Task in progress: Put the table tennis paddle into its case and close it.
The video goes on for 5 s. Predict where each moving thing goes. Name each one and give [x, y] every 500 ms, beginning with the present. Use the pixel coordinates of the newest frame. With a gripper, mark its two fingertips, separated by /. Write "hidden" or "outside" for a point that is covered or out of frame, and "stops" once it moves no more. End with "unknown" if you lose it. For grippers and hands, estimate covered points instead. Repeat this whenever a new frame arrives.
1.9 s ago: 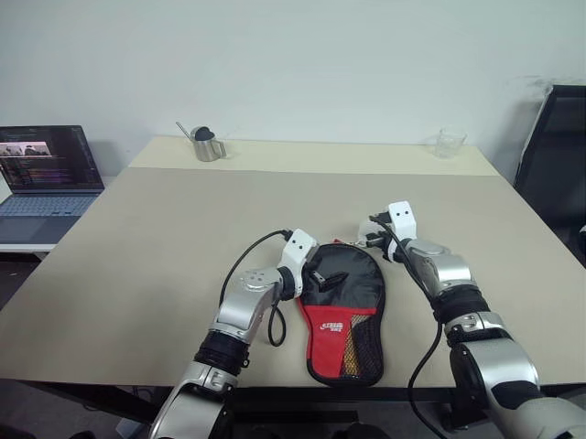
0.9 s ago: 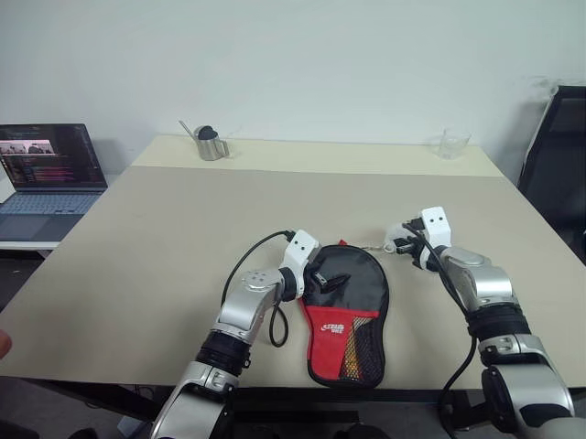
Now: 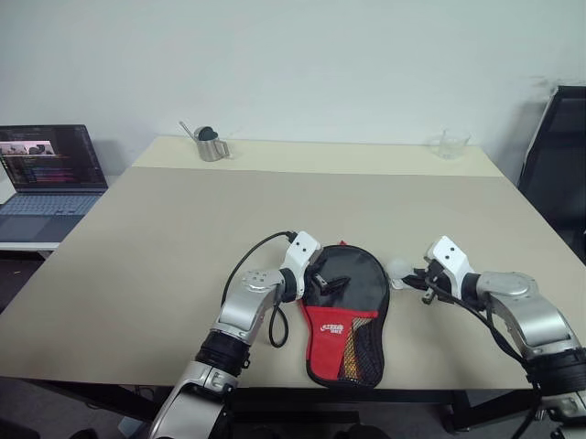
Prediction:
red and black paddle case: [346, 313] [341, 315] [340, 315] [335, 318] [333, 319] [331, 320] [328, 322] stops
white plush zipper charm: [400, 273] [399, 277] [402, 277] [400, 280] [401, 290] [395, 317] [389, 333] [390, 337] [395, 333] stops
left gripper: [326, 262]/[351, 278] [324, 262]/[349, 278] [324, 262]/[349, 278] [325, 262]/[349, 279] [325, 262]/[349, 279] [325, 262]/[349, 280] [325, 262]/[348, 280] [325, 262]/[348, 280] [315, 245]/[335, 269] [294, 241]/[304, 274] [289, 242]/[296, 278]
right gripper: [406, 273]/[401, 280] [408, 275]/[402, 284] [411, 275]/[404, 284] [408, 278]/[402, 288] [410, 288]/[404, 299] [406, 314]/[400, 326] [400, 328]/[394, 342] [412, 304]/[409, 331] [394, 267]/[382, 285] [385, 271]/[369, 282] [376, 278]/[368, 286]

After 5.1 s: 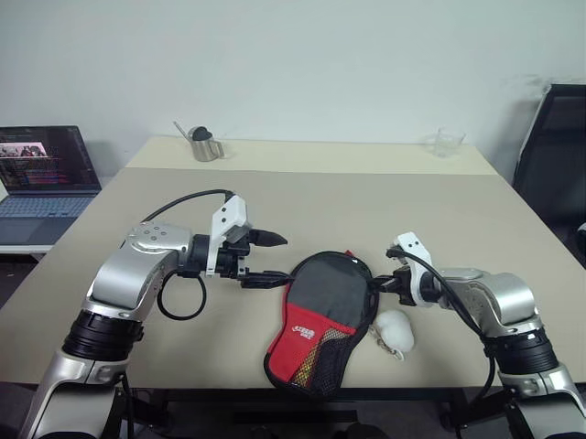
red and black paddle case: [325, 321] [327, 317] [330, 313] [332, 309] [335, 309] [343, 310] stops
white plush zipper charm: [394, 331] [393, 329] [392, 325] [392, 323] [395, 324] [404, 327] [402, 327] [404, 327] [406, 330] [415, 348] [428, 368]
left gripper: [288, 242]/[296, 278] [290, 244]/[297, 280] [290, 246]/[297, 282] [291, 248]/[299, 284] [294, 245]/[302, 282] [318, 227]/[330, 259] [336, 260]/[353, 286] stops
right gripper: [374, 279]/[368, 286] [368, 271]/[363, 278] [362, 261]/[357, 267] [356, 252]/[353, 259] [360, 236]/[353, 257] [407, 224]/[400, 261] [411, 284]/[418, 329] [403, 303]/[412, 348] [401, 312]/[406, 345] [415, 334]/[417, 349] [428, 354]/[430, 370]

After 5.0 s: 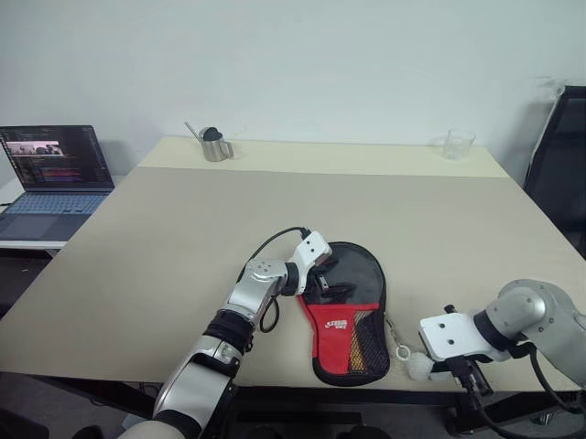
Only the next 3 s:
white plush zipper charm: [428, 368] [447, 399] [446, 411] [446, 422] [421, 415] [397, 409] [384, 405]
left gripper: [338, 261]/[355, 287] [338, 261]/[355, 287] [337, 261]/[355, 287] [337, 261]/[354, 287] [307, 248]/[324, 275] [277, 236]/[294, 264] [241, 221]/[258, 250]
right gripper: [428, 354]/[430, 370] [446, 383]/[451, 402] [445, 395]/[451, 414] [443, 402]/[452, 430] [436, 339]/[437, 368] [428, 276]/[422, 306] [423, 227]/[410, 258]

